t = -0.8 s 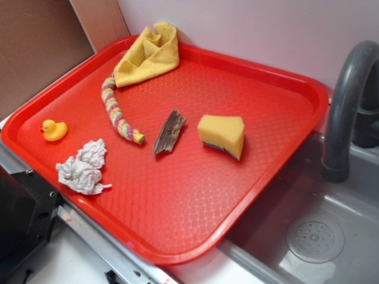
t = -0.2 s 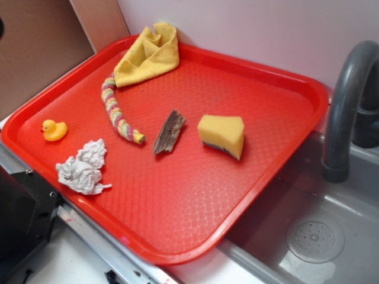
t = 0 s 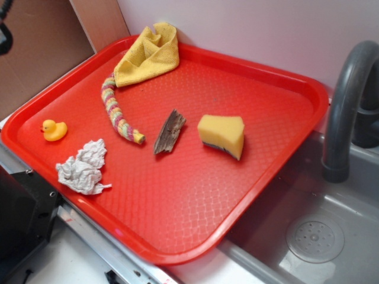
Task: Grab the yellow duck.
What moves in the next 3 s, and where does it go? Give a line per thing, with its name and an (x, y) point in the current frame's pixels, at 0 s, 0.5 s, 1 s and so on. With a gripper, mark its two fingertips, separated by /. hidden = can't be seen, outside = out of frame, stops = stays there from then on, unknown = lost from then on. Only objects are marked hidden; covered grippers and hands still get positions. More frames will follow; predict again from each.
yellow rubber duck: (54, 131) (54, 131) (54, 131) (55, 132) (55, 132) (51, 119) (43, 86)
robot's right gripper: outside/(8, 41) (13, 62)/(31, 78) (34, 94)/(53, 110) (47, 117)/(66, 135) (59, 128)/(72, 143) (52, 120)/(67, 131) (49, 61)/(68, 62)

